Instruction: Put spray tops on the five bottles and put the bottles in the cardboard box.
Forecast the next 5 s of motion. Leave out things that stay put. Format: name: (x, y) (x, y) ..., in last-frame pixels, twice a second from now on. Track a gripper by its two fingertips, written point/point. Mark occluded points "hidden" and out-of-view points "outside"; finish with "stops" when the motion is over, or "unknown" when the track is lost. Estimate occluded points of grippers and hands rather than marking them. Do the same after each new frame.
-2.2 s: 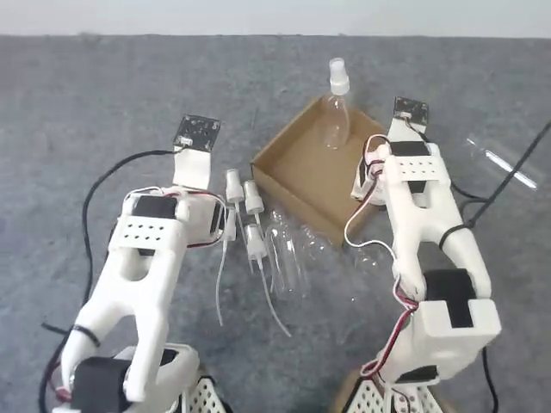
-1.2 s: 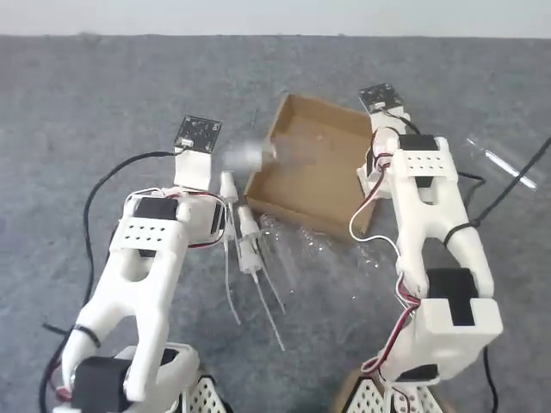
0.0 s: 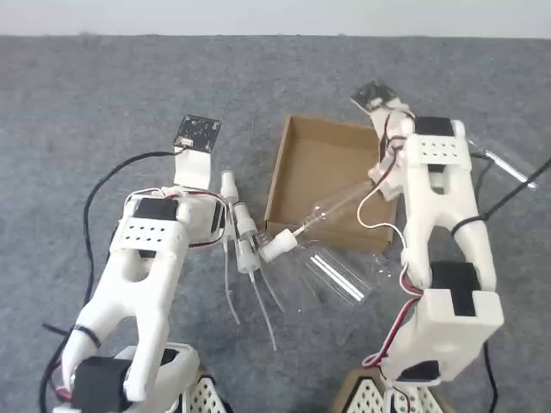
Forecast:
clear plastic bottle: (340, 203) (335, 195) (329, 187) (323, 185) (307, 191) (302, 187) hidden hidden hidden hidden hidden
white spray top: (295, 233) (294, 230) (292, 227) (279, 225) (255, 219) (229, 201) (224, 185) (224, 171) (225, 156) stops
left gripper: (188, 231)/(209, 232) (188, 231)/(210, 233) (189, 232)/(210, 234) (189, 232)/(210, 234) (189, 232)/(210, 234) (143, 219)/(166, 217) (129, 219)/(153, 216) (127, 223)/(150, 219) (124, 227)/(147, 223) stops
right gripper: (384, 188)/(402, 178) (361, 194)/(372, 175) (337, 200)/(342, 171) (322, 202)/(325, 171) (316, 204)/(318, 173) (311, 203)/(318, 173) (312, 195)/(326, 173) (316, 186)/(336, 172) (319, 177)/(346, 172) (323, 185)/(351, 181) (328, 196)/(355, 193)

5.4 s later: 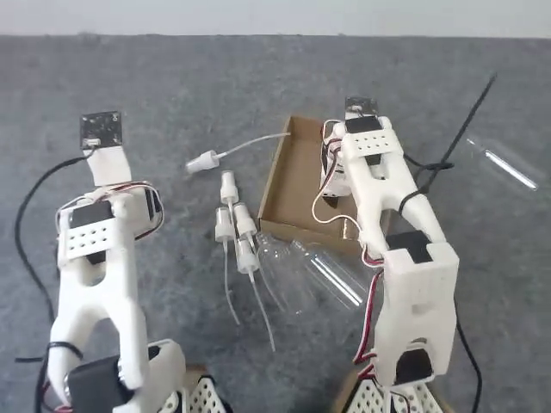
clear plastic bottle: (344, 205) (353, 199) (367, 191) hidden hidden hidden hidden hidden hidden hidden hidden
white spray top: (225, 153) (225, 153) (225, 153) (225, 153) (225, 153) (224, 154) (219, 157) (212, 161) (187, 170) (175, 174) (176, 175)
left gripper: (123, 228)/(146, 224) (123, 226)/(147, 221) (134, 207)/(161, 204) (161, 179)/(191, 174) (188, 168)/(215, 152) (187, 167)/(218, 151) (180, 170)/(211, 157) (174, 173)/(202, 162) (149, 175)/(174, 169) (139, 176)/(164, 167) (144, 176)/(167, 163)
right gripper: (331, 205)/(358, 202) (336, 192)/(367, 190) (385, 184)/(416, 186) (444, 203)/(474, 210) (456, 226)/(484, 232) (459, 231)/(488, 237) stops

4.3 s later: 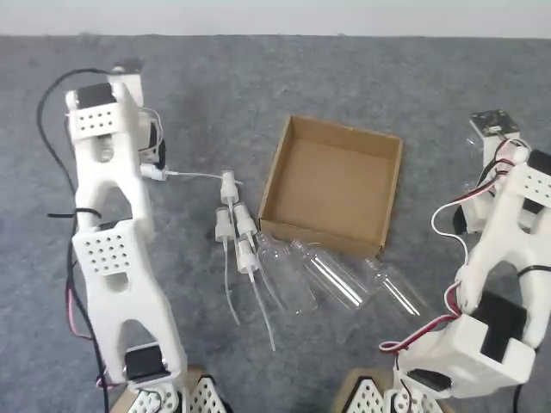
white spray top: (175, 174) (176, 175) hidden hidden hidden hidden (191, 267) (186, 262) (181, 258) (172, 257) (161, 259)
left gripper: (136, 174)/(159, 169) (145, 179)/(171, 163) (142, 171)/(160, 162) (148, 178)/(160, 173) (164, 205)/(177, 203) (181, 232)/(195, 232) (190, 245)/(204, 248) (186, 239)/(200, 242) (183, 233)/(197, 236) (174, 231)/(188, 233) (162, 231)/(176, 232)
right gripper: (461, 230)/(489, 236) (461, 230)/(489, 236) (461, 230)/(489, 236) (461, 234)/(489, 240) (462, 245)/(490, 251) (463, 255)/(490, 262) (463, 262)/(491, 268) (463, 262)/(491, 268) (463, 262)/(491, 268) (471, 256)/(498, 264) (483, 247)/(509, 255)

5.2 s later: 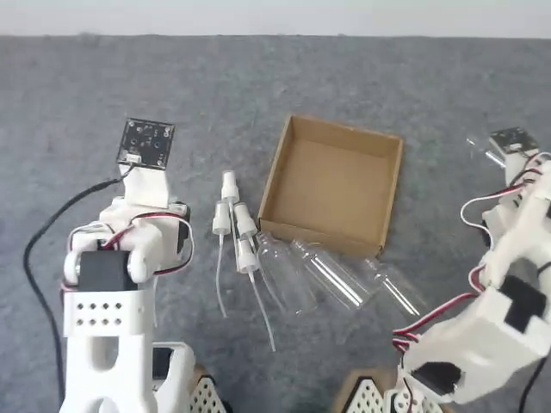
clear plastic bottle: hidden hidden hidden (323, 181) (283, 199) (259, 215) (244, 222) (244, 215) (244, 209) (248, 207) (253, 196)
white spray top: (157, 260) (157, 256) (153, 225) (136, 154) (127, 124) (128, 116) (147, 127) (178, 153) (208, 178) (224, 174) (238, 159)
left gripper: (157, 231)/(171, 232) (157, 225)/(172, 226) (151, 188)/(169, 188) (116, 118)/(142, 114) (100, 91)/(125, 84) (97, 84)/(122, 75) (117, 97)/(141, 89) (154, 123)/(176, 117) (190, 150)/(212, 146) (176, 145)/(202, 142) (169, 151)/(203, 151)
right gripper: (488, 244)/(514, 252) (476, 246)/(503, 254) (440, 216)/(468, 217) (312, 196)/(341, 177) (270, 212)/(298, 189) (239, 220)/(270, 197) (220, 224)/(252, 197) (220, 221)/(254, 189) (220, 219)/(256, 182) (224, 213)/(260, 182) (227, 197)/(265, 171)

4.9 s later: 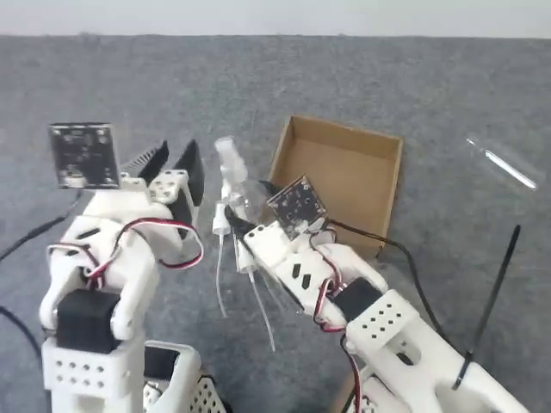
clear plastic bottle: (251, 206) (259, 156) (238, 164) (261, 175) (301, 126) (299, 130) (302, 132) (304, 134) (308, 135) stops
white spray top: (236, 170) (246, 114) (221, 125) (260, 135) (306, 90) (304, 98) (306, 99) (309, 100) (312, 101) stops
left gripper: (165, 141)/(194, 139) (186, 189)/(239, 198) (215, 195)/(255, 222) (217, 197)/(252, 220) (212, 196)/(227, 202) (197, 188)/(203, 189) stops
right gripper: (226, 208)/(263, 182) (230, 153)/(272, 129) (214, 168)/(254, 144) (235, 161)/(280, 146) (281, 109)/(323, 103) (281, 112)/(319, 108) (284, 114)/(321, 110) (287, 116)/(324, 111) (290, 117)/(326, 113) (292, 115)/(330, 112) (291, 116)/(332, 111)

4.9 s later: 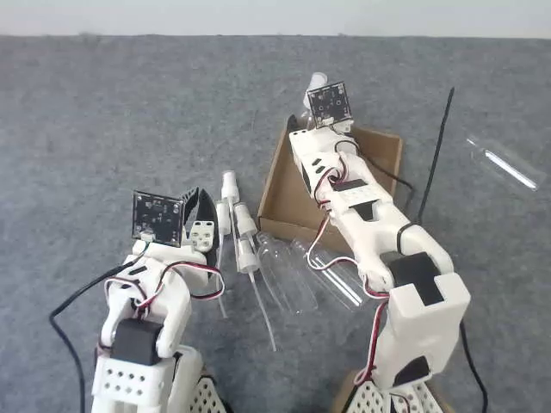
white spray top: (313, 101) (317, 108) (319, 112) hidden (319, 112) stops
left gripper: (197, 188)/(203, 189) (197, 188)/(203, 189) (197, 188)/(203, 189) (197, 188)/(203, 189) (197, 188)/(203, 189) (197, 188)/(203, 189) (197, 188)/(203, 189) (197, 188)/(203, 189) (196, 188)/(203, 189) (187, 181)/(194, 182) (195, 203)/(204, 205)
right gripper: (291, 116)/(331, 111) (292, 117)/(336, 112) (292, 108)/(341, 102) (307, 88)/(359, 81) (381, 108)/(430, 94) (454, 150)/(496, 135) (487, 178)/(522, 163) (487, 179)/(520, 165) (489, 182)/(515, 169) (477, 211)/(503, 207) (466, 236)/(493, 237)

